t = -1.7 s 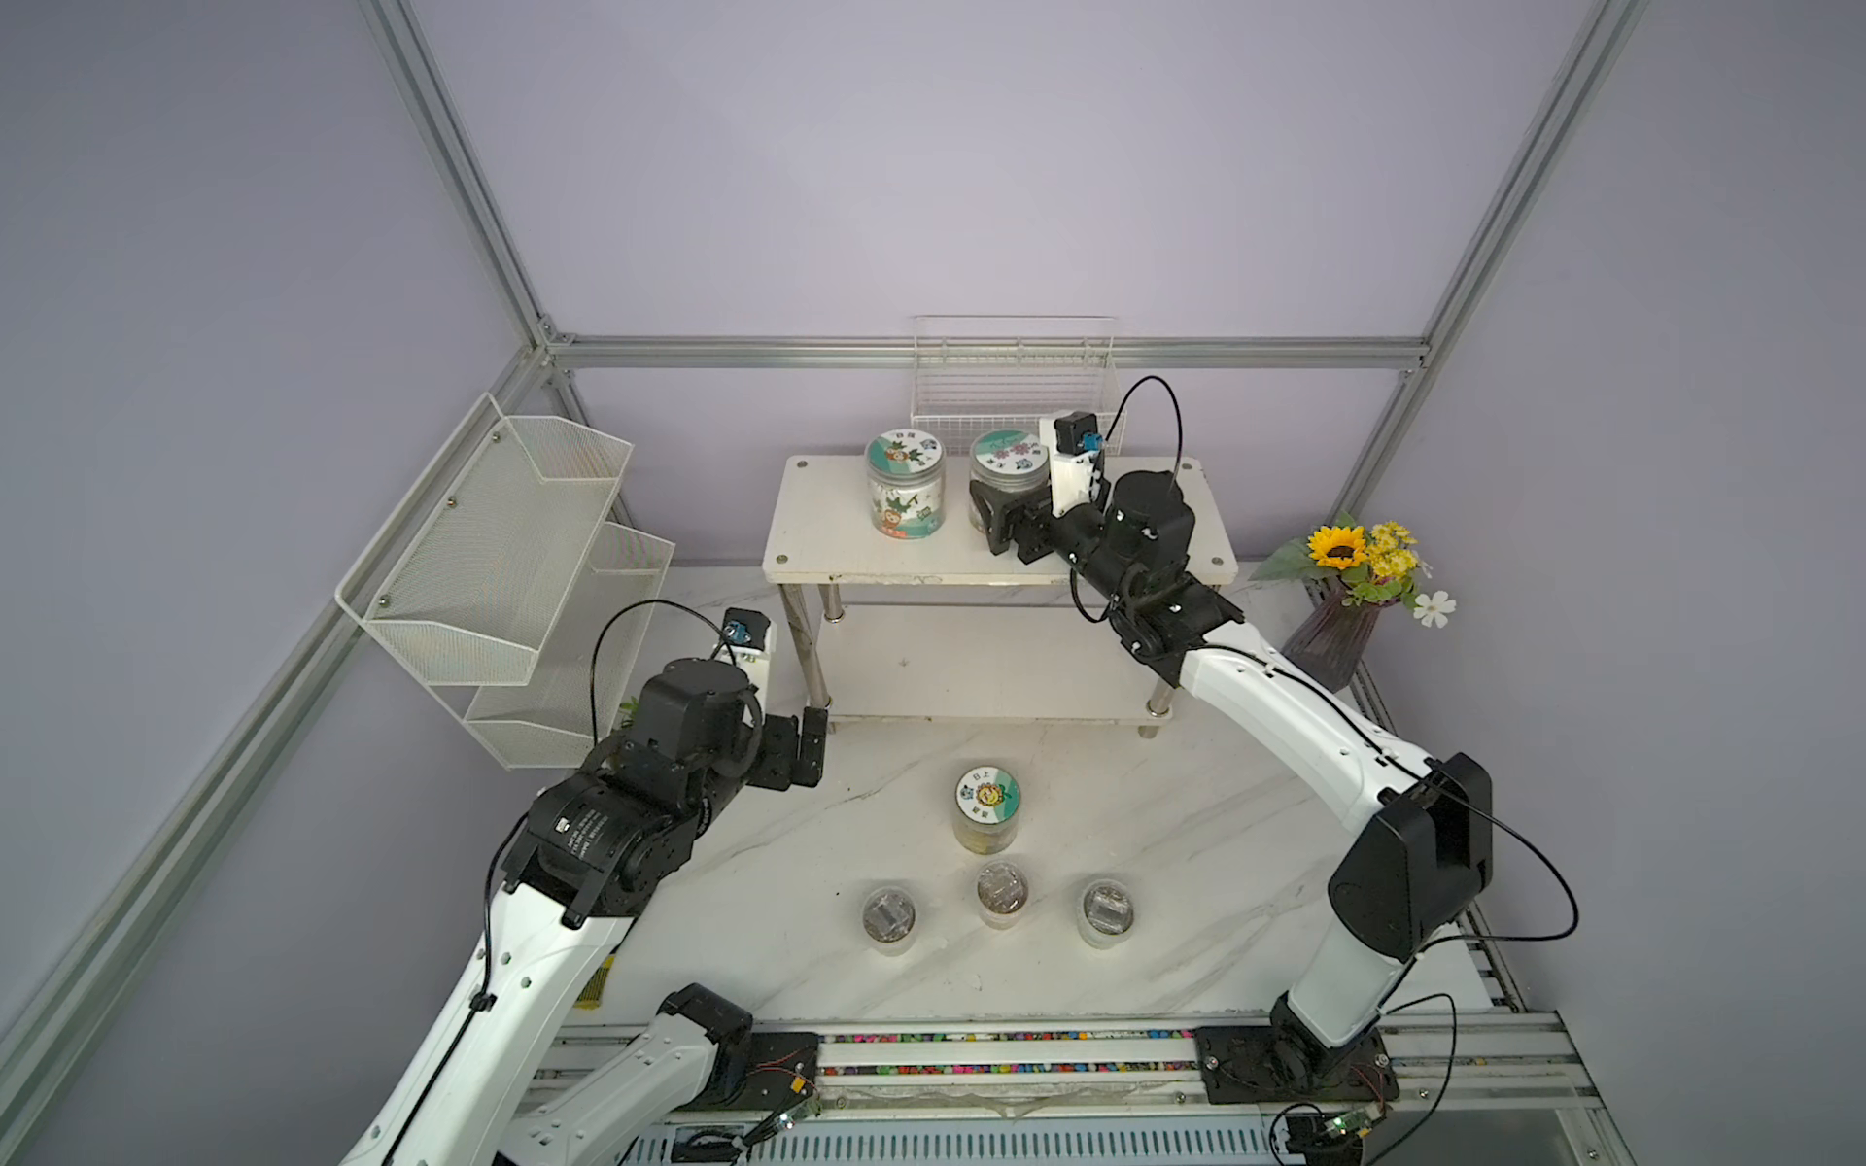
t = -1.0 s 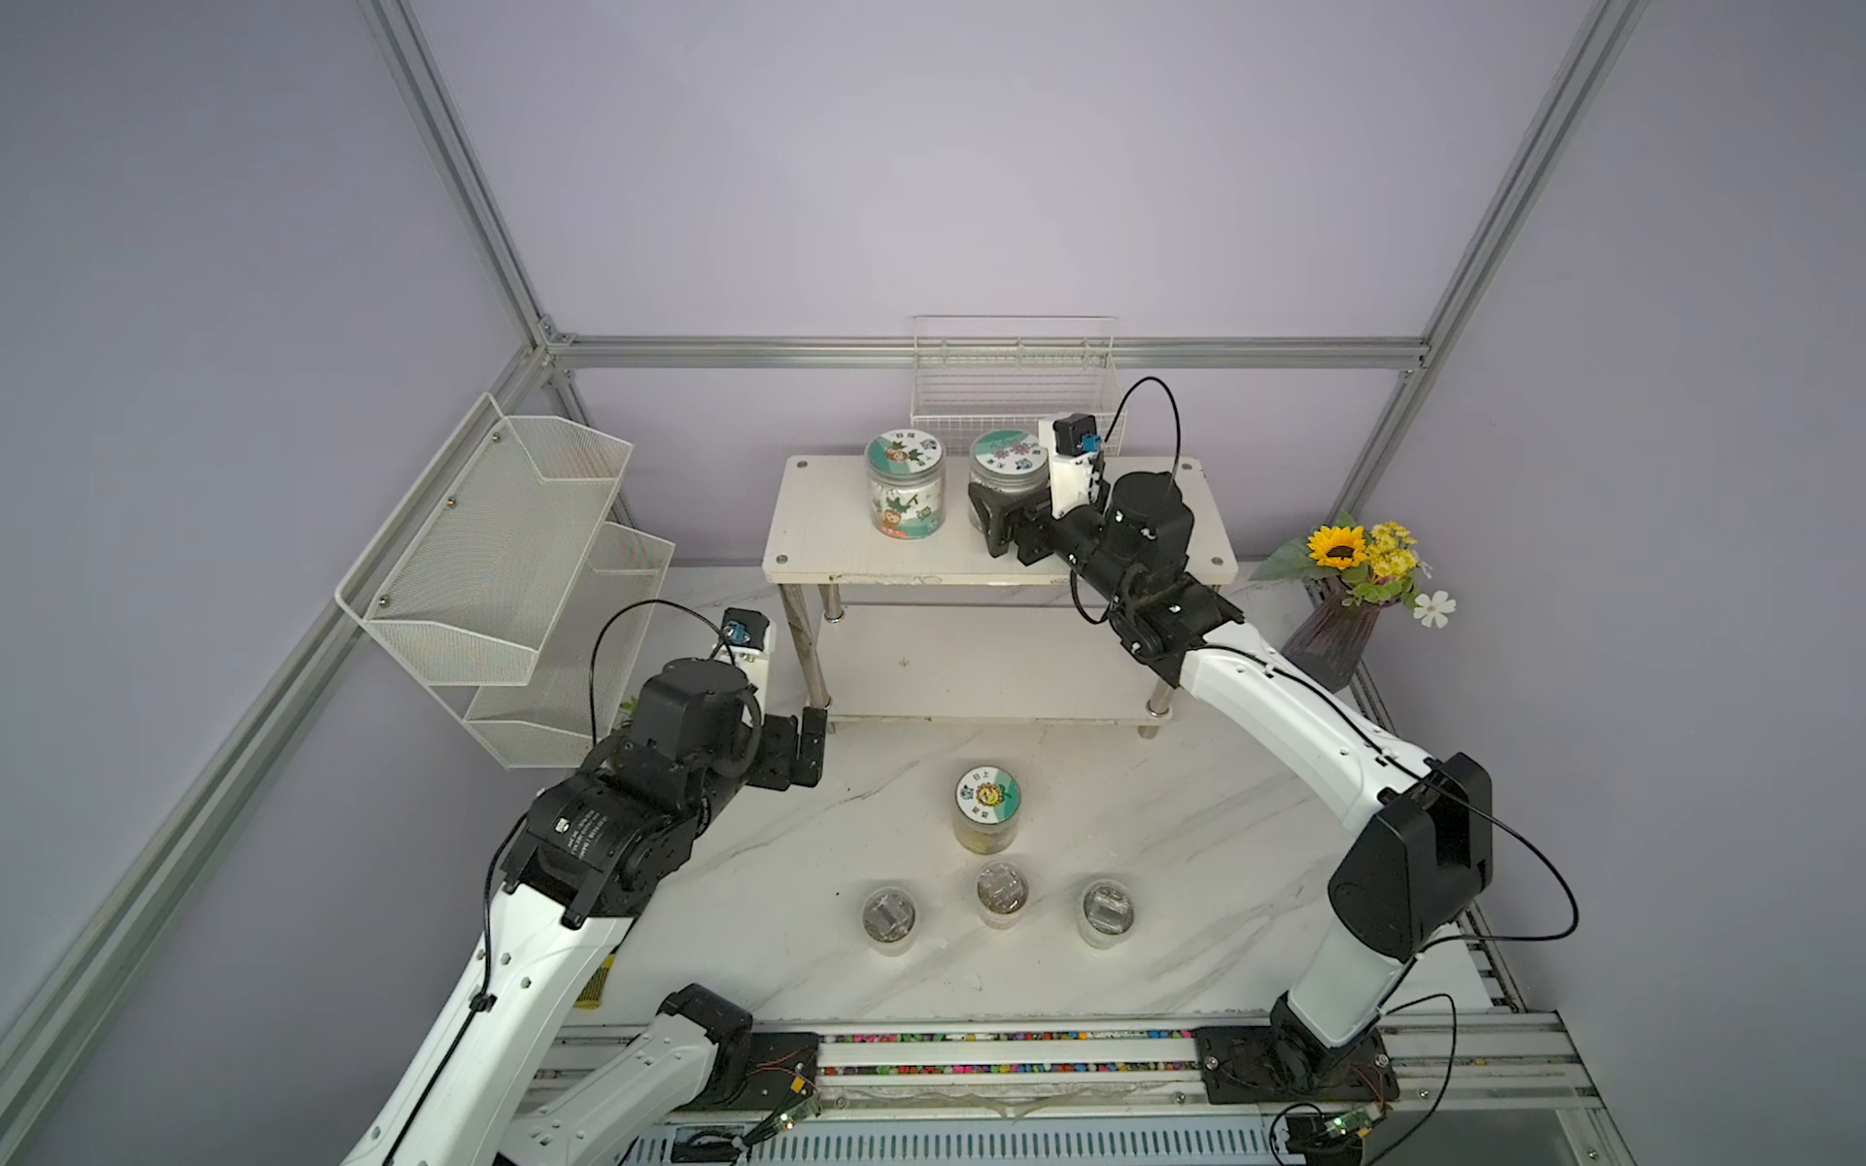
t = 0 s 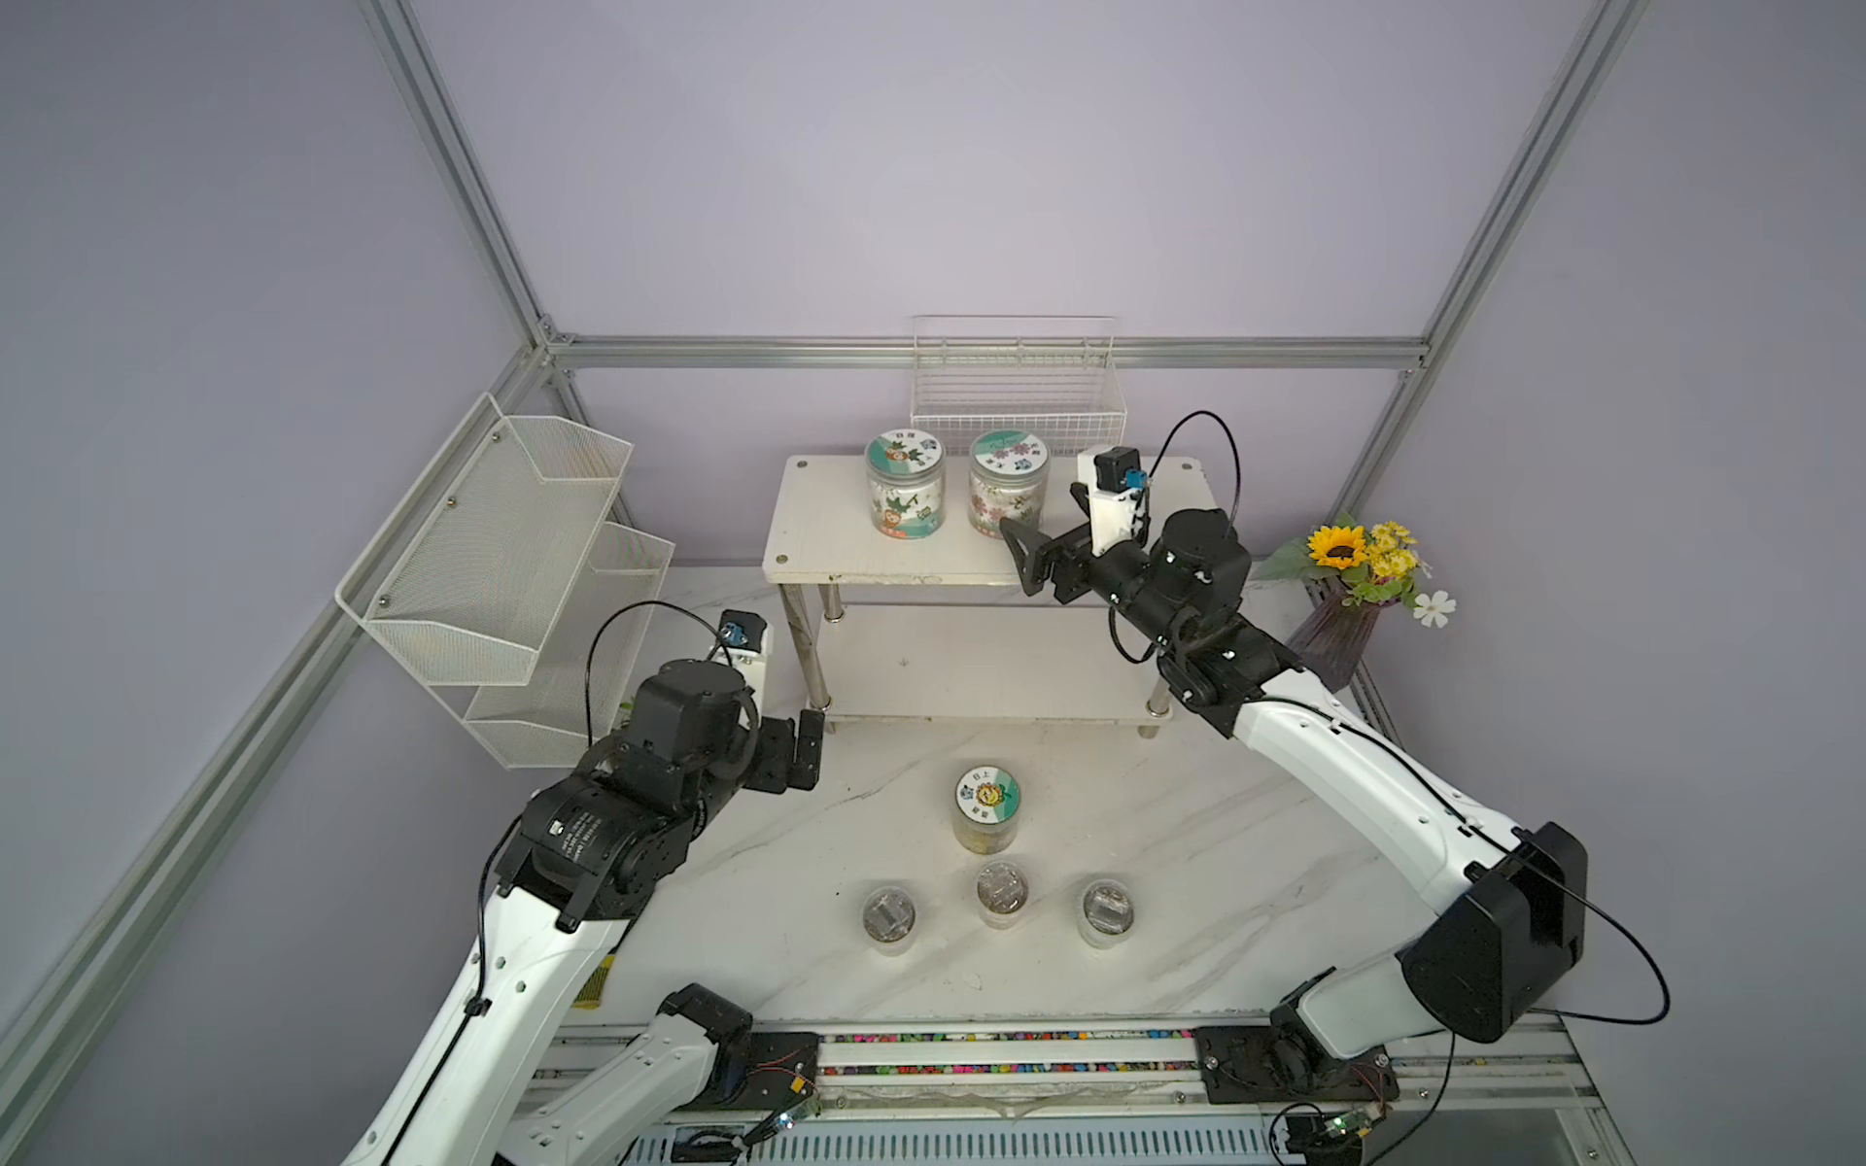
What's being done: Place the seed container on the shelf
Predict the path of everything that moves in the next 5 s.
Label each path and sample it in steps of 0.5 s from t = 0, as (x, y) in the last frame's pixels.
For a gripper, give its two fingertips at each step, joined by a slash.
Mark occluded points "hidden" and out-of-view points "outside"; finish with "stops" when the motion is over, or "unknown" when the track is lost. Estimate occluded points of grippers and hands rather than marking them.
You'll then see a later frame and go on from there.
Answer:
robot's left gripper: (725, 701)/(818, 718) (721, 708)/(815, 725) (719, 731)/(813, 748) (743, 772)/(828, 789) (775, 786)/(856, 805) (810, 798)/(886, 815) (901, 775)/(974, 799) (945, 782)/(1022, 800) (955, 785)/(1029, 804) stops
robot's right gripper: (1001, 523)/(1070, 489) (1007, 608)/(1073, 567) (1018, 723)/(1077, 665) (1039, 771)/(1099, 720) (1052, 785)/(1112, 749) (1061, 789)/(1124, 765) (1083, 796)/(1148, 780) (1096, 803)/(1162, 788) stops

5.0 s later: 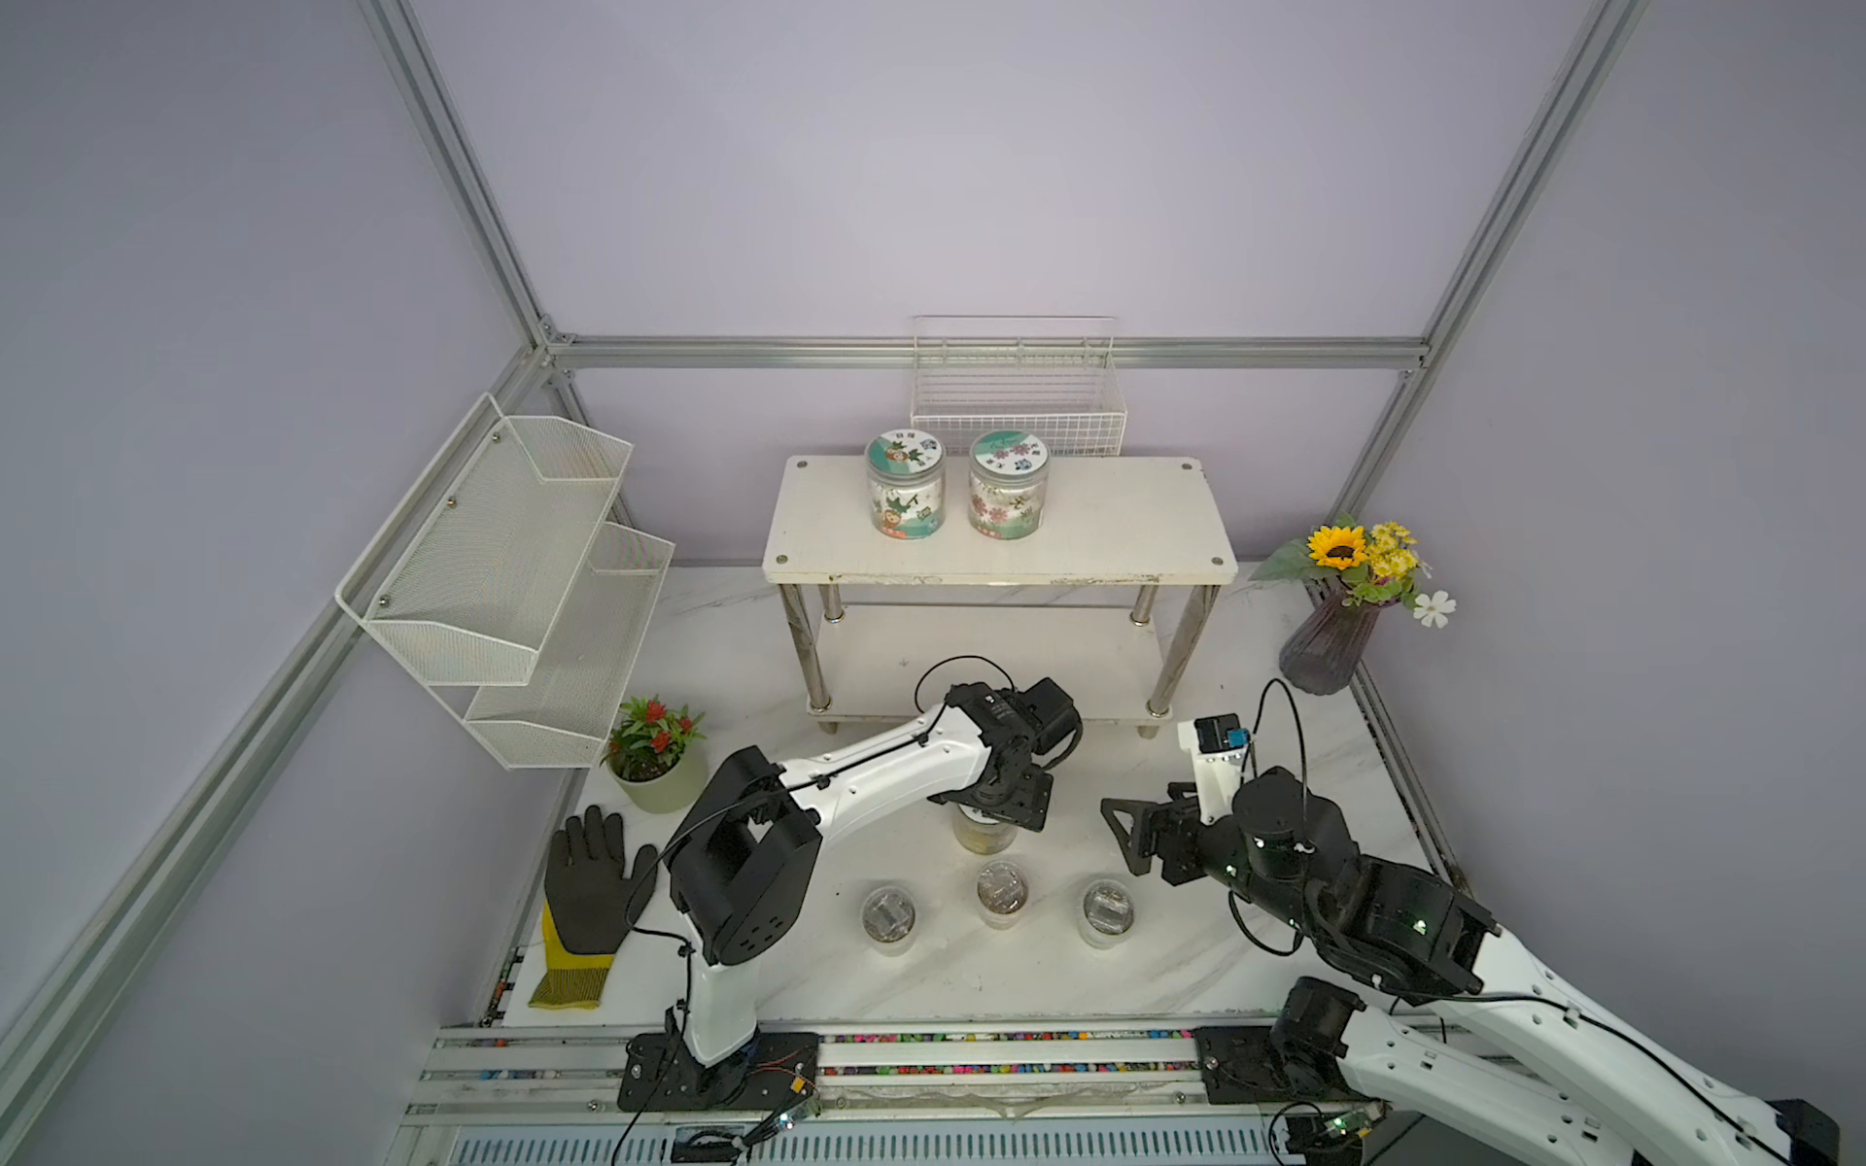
seed jar with sunflower label: (985, 807) (985, 807) (987, 800) (969, 780) (944, 794) (937, 814) stops
robot's left gripper: (956, 794)/(1025, 812) (960, 794)/(1022, 813) (958, 792)/(1019, 816) (944, 746)/(1003, 785) (897, 753)/(950, 803) (895, 784)/(944, 836) (904, 786)/(952, 838) stops
robot's right gripper: (1102, 805)/(1168, 790) (1101, 807)/(1166, 792) (1099, 809)/(1162, 788) (1076, 815)/(1130, 765) (1004, 862)/(1041, 776) (960, 871)/(992, 778) (933, 871)/(972, 782) (915, 874)/(959, 789) (902, 862)/(951, 777) stops

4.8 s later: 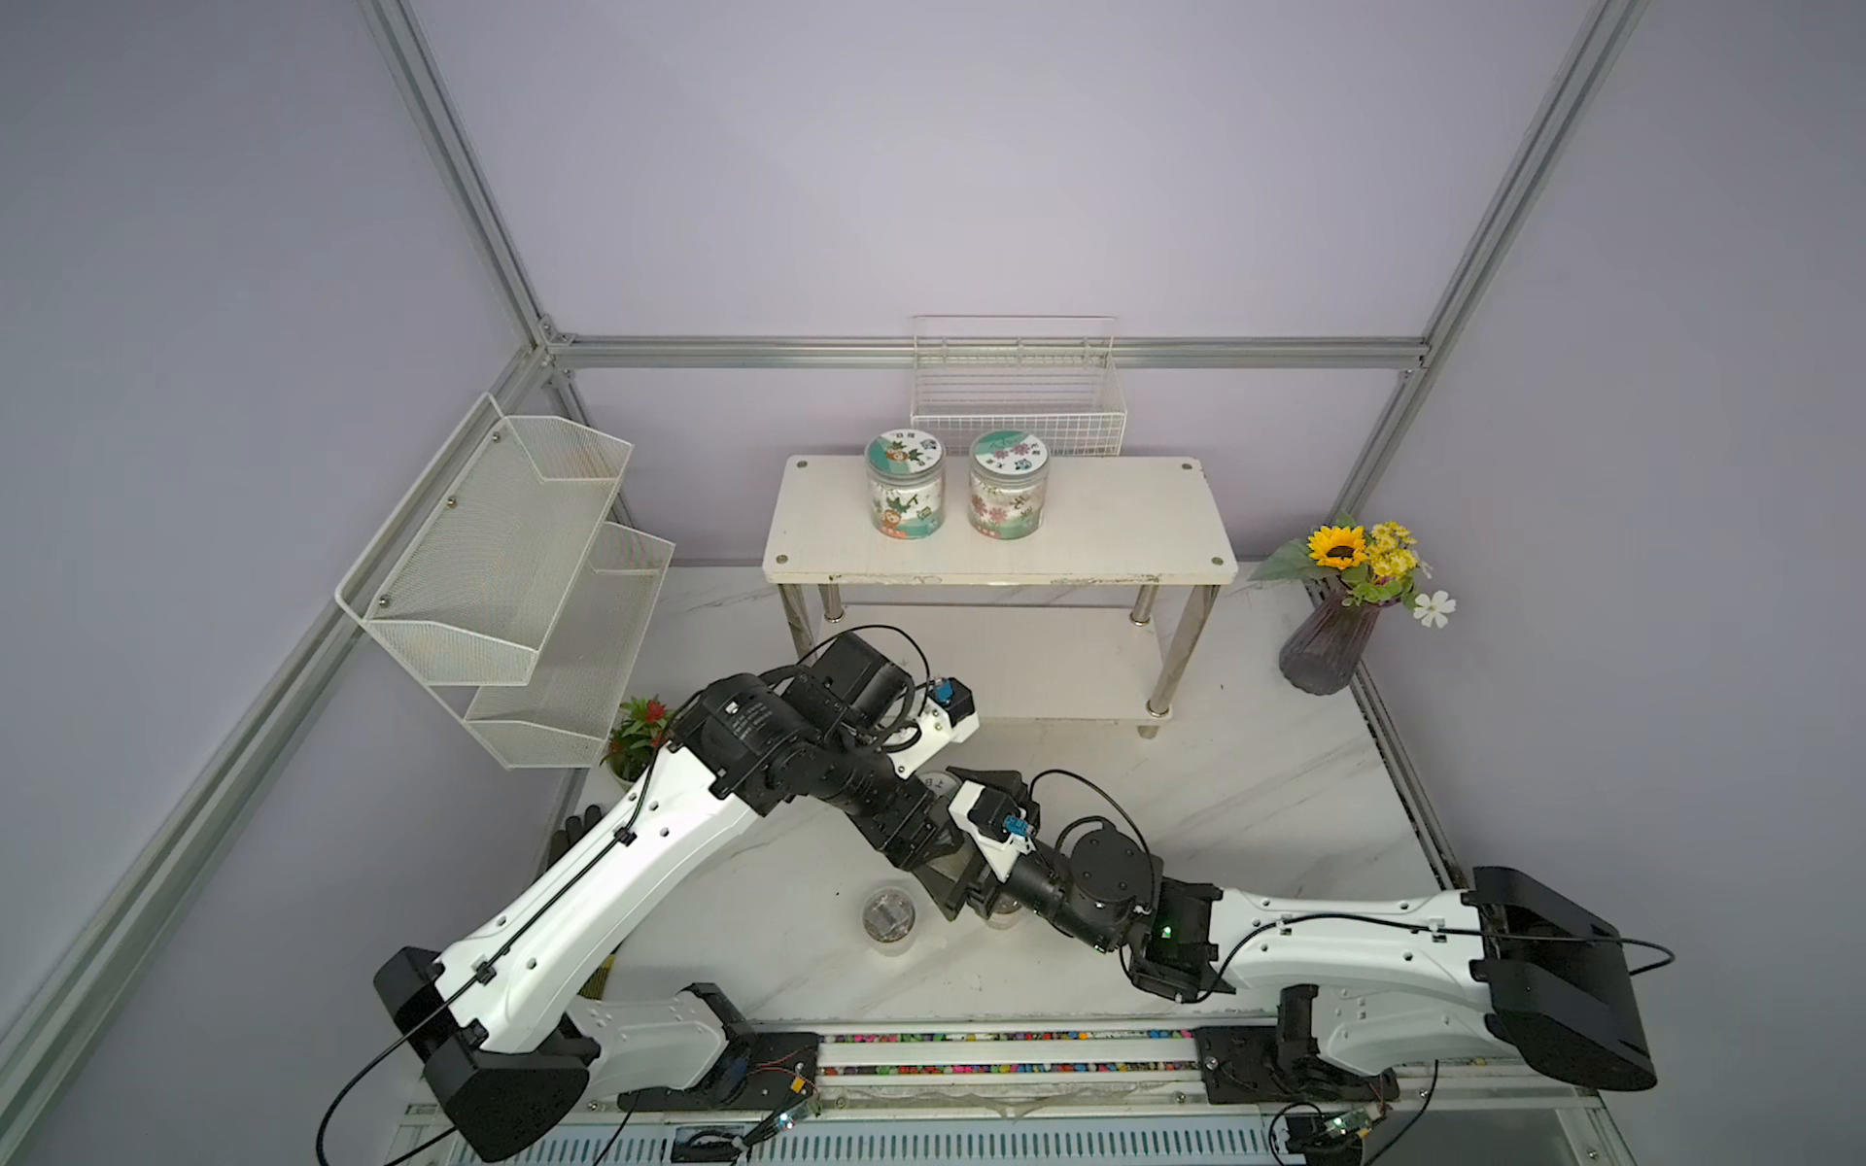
seed jar with sunflower label: (945, 825) (945, 825) (945, 823) (946, 821) (949, 819) (952, 819) (961, 817) (980, 813) (1002, 790) (1030, 738) (1071, 671)
robot's left gripper: (911, 795)/(958, 845) (911, 796)/(958, 846) (909, 794)/(959, 848) (908, 792)/(960, 851) (912, 788)/(966, 851) (906, 785)/(960, 850) (882, 771)/(940, 839) (837, 732)/(907, 799) (790, 707)/(877, 752) (796, 711)/(882, 742) (781, 714)/(868, 741)
robot's right gripper: (896, 852)/(947, 773) (898, 849)/(945, 776) (896, 849)/(943, 775) (899, 848)/(946, 773) (904, 852)/(950, 775) (909, 849)/(955, 771) (912, 845)/(959, 769) (930, 841)/(979, 766) (964, 821)/(1019, 753) (978, 753)/(1047, 694) (1017, 680)/(1096, 634)

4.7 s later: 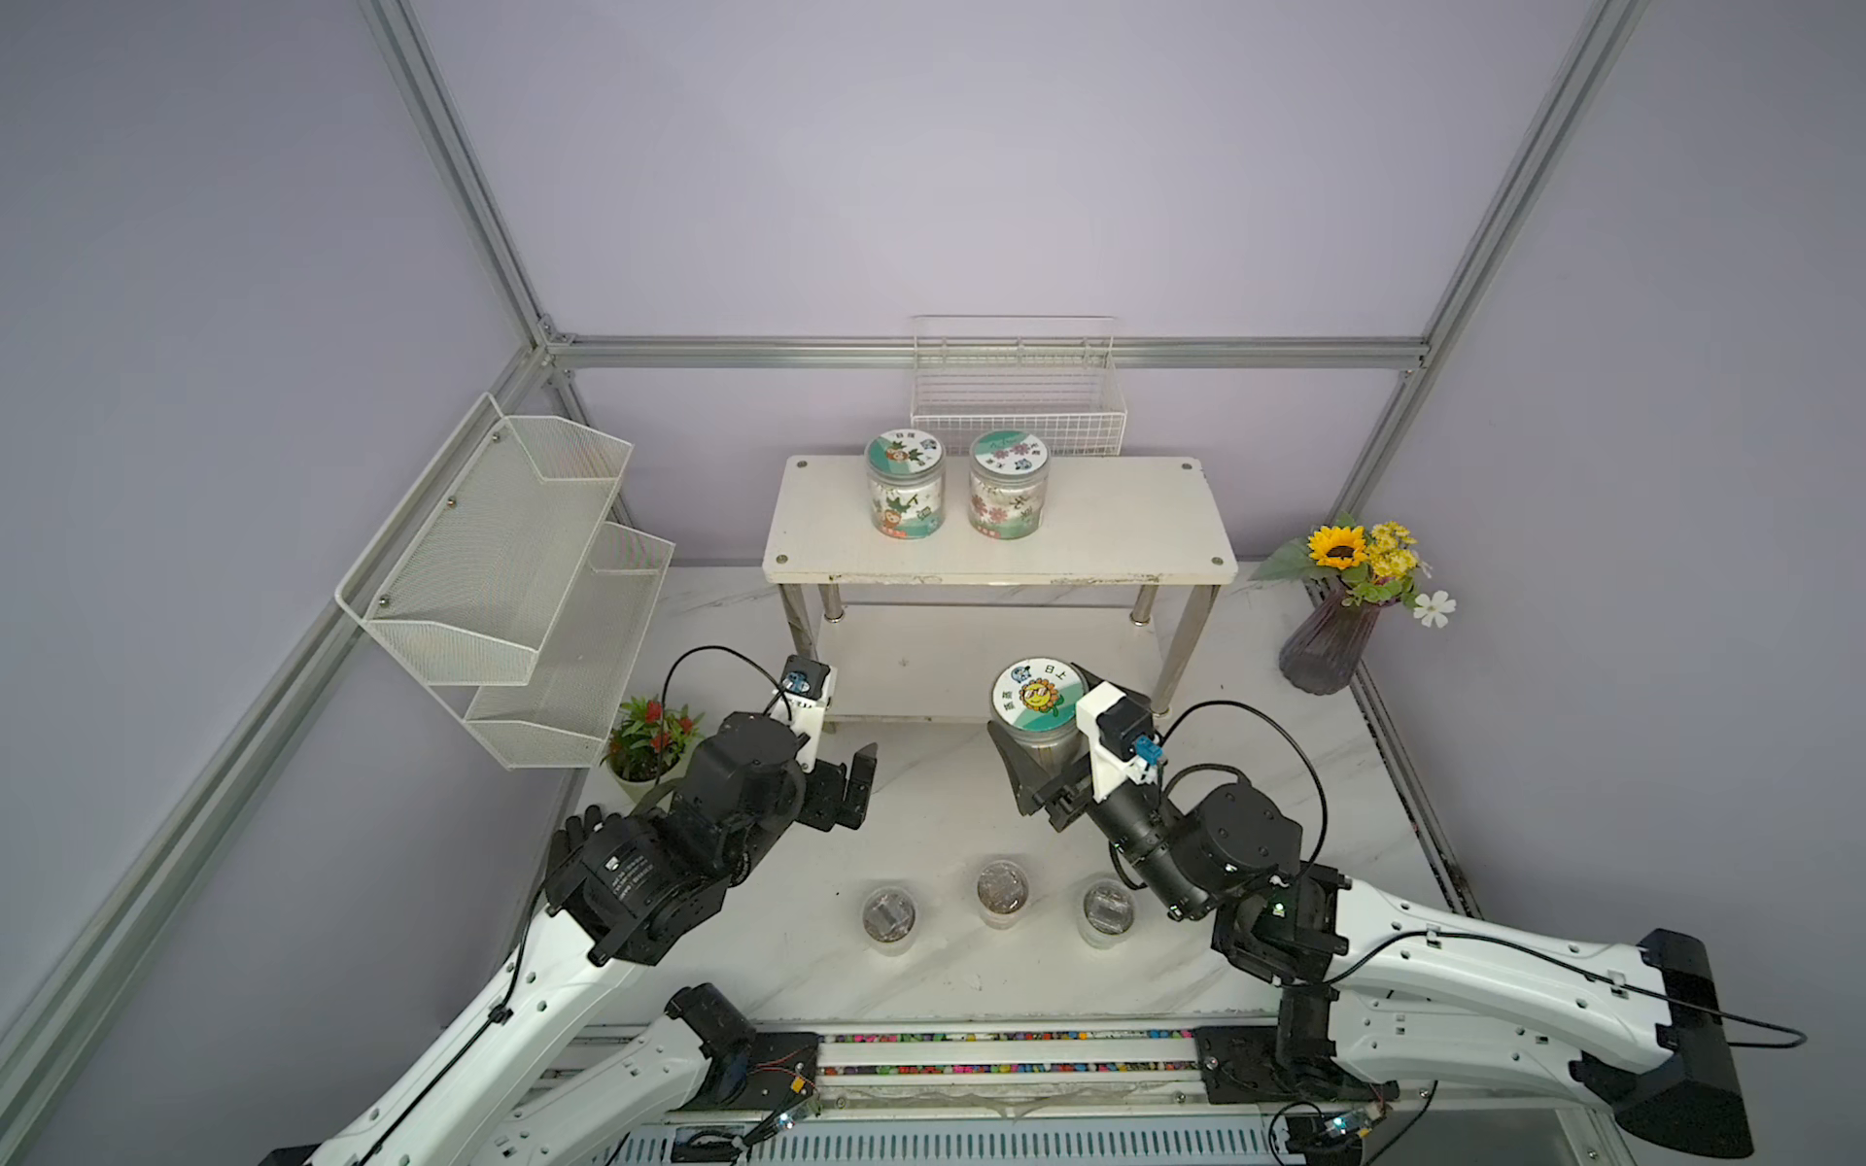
seed jar with sunflower label: (1041, 717) (1090, 640) (1140, 563) (1146, 513) (1125, 501) (1113, 492) stops
robot's right gripper: (990, 725)/(1063, 670) (1042, 649)/(1124, 610) (1091, 554)/(1178, 525) (1101, 499)/(1179, 478) (1085, 487)/(1157, 468) (1072, 477)/(1142, 458) stops

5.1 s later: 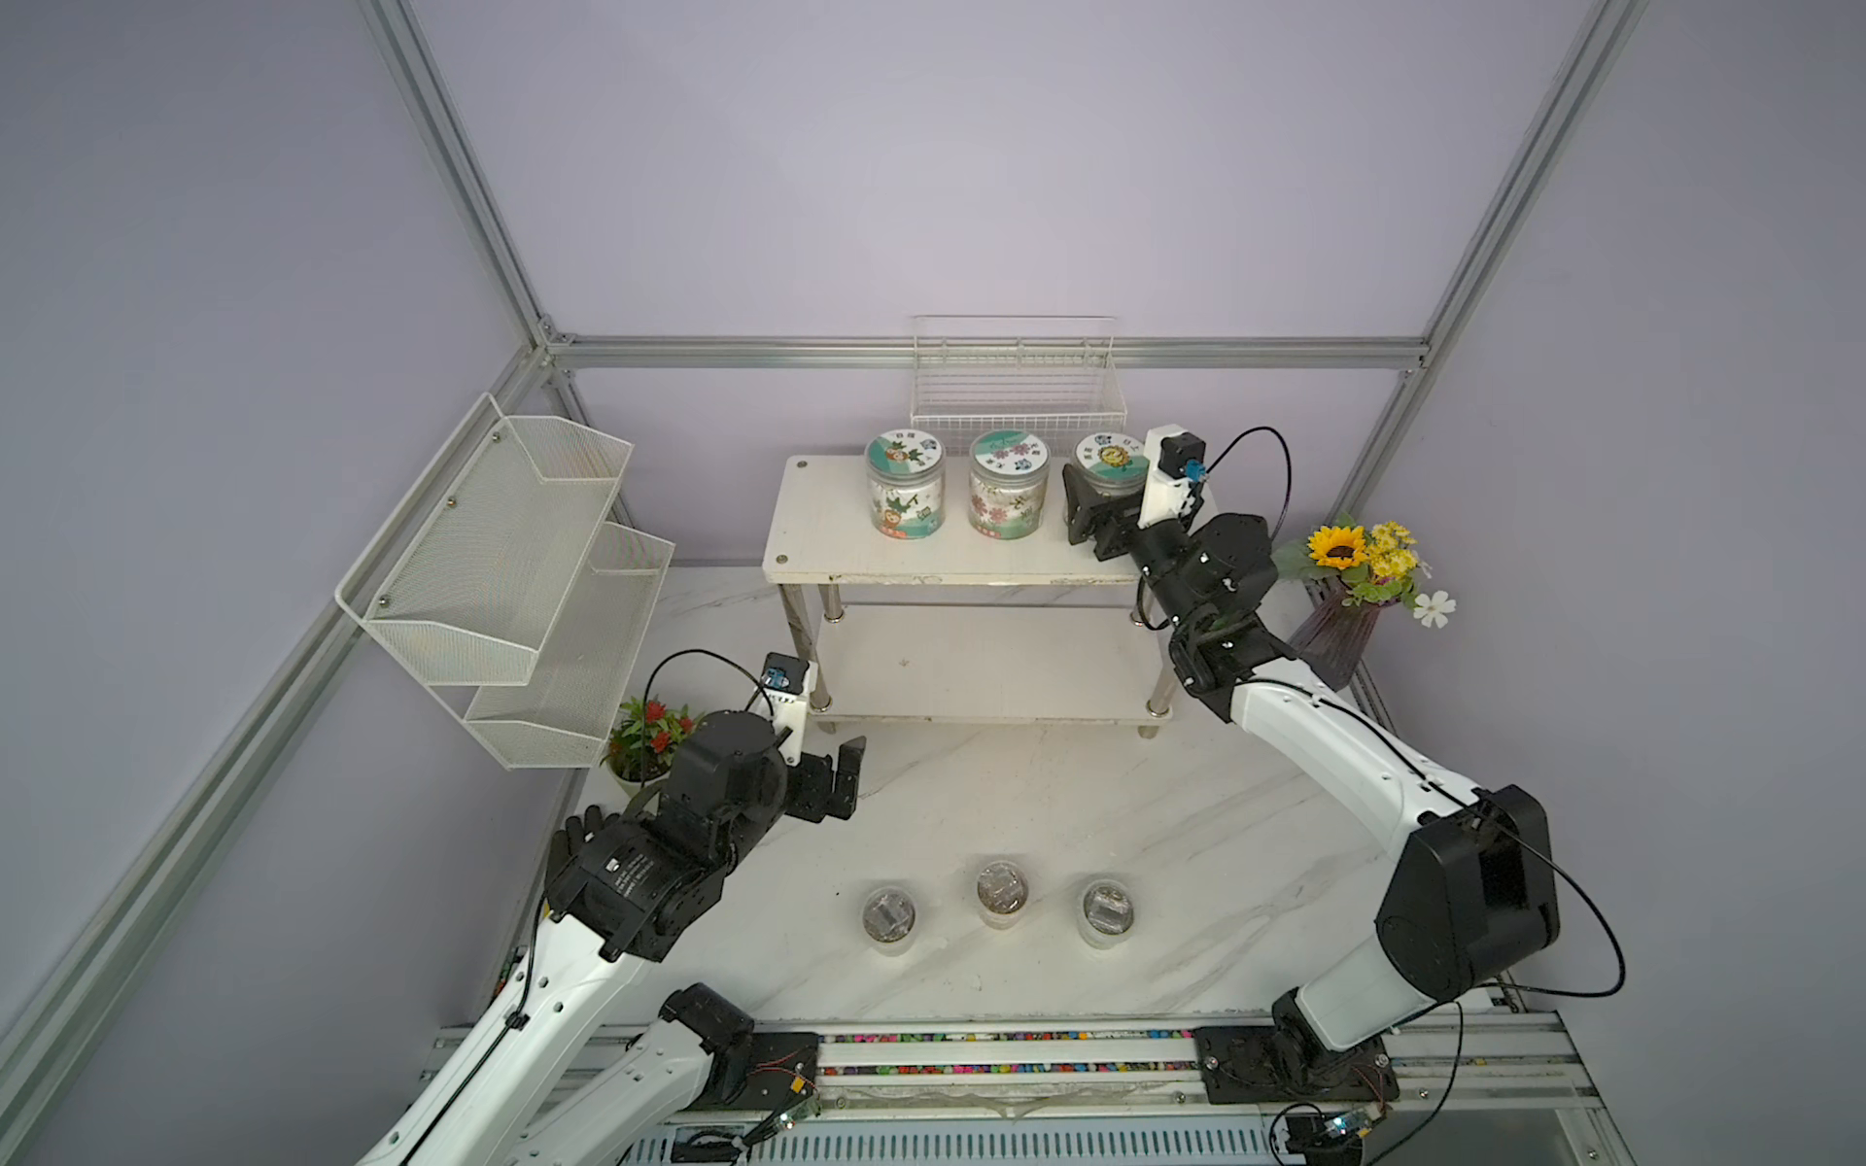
robot's left gripper: (779, 720)/(863, 743) (779, 720)/(862, 743) (776, 720)/(860, 742) (773, 721)/(858, 744) (767, 726)/(853, 749) (754, 753)/(840, 771) (789, 779)/(870, 792) (827, 825)/(902, 837) (839, 875)/(916, 889) (847, 899)/(924, 913) (846, 917)/(924, 933)
robot's right gripper: (1065, 468)/(1139, 447) (1065, 471)/(1141, 449) (1077, 467)/(1156, 444) (1086, 502)/(1164, 478) (1106, 576)/(1183, 546) (1076, 719)/(1144, 679) (1061, 762)/(1125, 733) (1088, 742)/(1155, 734) (1102, 760)/(1169, 761) stops

